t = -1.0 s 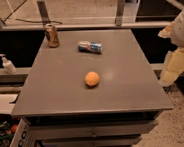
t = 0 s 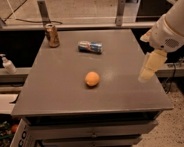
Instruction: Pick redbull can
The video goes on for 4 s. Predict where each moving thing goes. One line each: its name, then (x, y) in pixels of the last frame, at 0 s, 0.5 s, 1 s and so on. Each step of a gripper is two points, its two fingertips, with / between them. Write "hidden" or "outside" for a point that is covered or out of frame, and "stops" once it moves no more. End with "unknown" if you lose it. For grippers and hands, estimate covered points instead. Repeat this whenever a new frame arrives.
blue and silver Red Bull can: (90, 47) (90, 47) (90, 47) (90, 47) (90, 47) (90, 47) (89, 47) (90, 43) (91, 39)
robot gripper: (142, 80)/(141, 39) (126, 73)/(129, 36) (112, 64)/(117, 32) (101, 59)/(108, 31) (94, 57)/(102, 33) (90, 56)/(98, 37) (87, 53)/(93, 42) (89, 48)/(93, 38) (91, 42)/(94, 34)

